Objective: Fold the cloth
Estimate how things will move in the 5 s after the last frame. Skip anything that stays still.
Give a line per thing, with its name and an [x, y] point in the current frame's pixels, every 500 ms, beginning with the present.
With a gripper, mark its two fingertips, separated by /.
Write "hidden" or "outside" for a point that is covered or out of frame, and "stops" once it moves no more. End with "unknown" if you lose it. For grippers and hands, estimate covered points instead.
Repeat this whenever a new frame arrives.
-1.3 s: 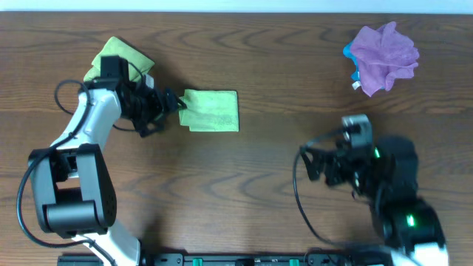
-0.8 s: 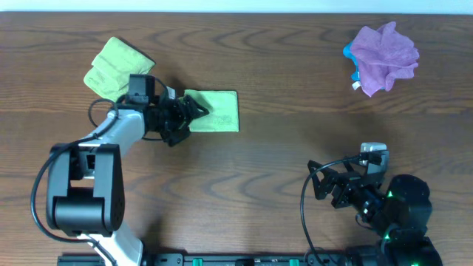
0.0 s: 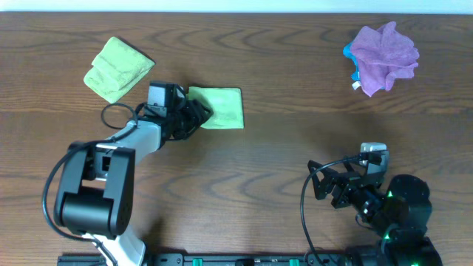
folded green cloth: [215, 108] [191, 69] [163, 33] [131, 40] [125, 58] [121, 65] stops
robot's left gripper: [199, 123]/[212, 112] [208, 104]/[208, 104] [155, 34]/[156, 33] [123, 37]/[123, 36] [121, 54]/[122, 53] [113, 74]/[114, 73] [100, 92]/[127, 75] [89, 89]/[122, 75] [105, 101]/[140, 88] [89, 148]/[130, 136] [117, 179]/[153, 172]

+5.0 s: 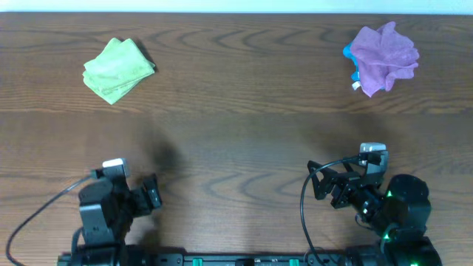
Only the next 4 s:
robot's left gripper: [118, 180]/[154, 174] [123, 197]/[158, 194] [114, 196]/[151, 192] stops
robot's right gripper: [310, 163]/[342, 159] [310, 163]/[342, 159] [310, 163]/[342, 159] [310, 163]/[342, 159] [317, 172]/[353, 167] [314, 186]/[349, 178] [322, 184]/[359, 179] stops

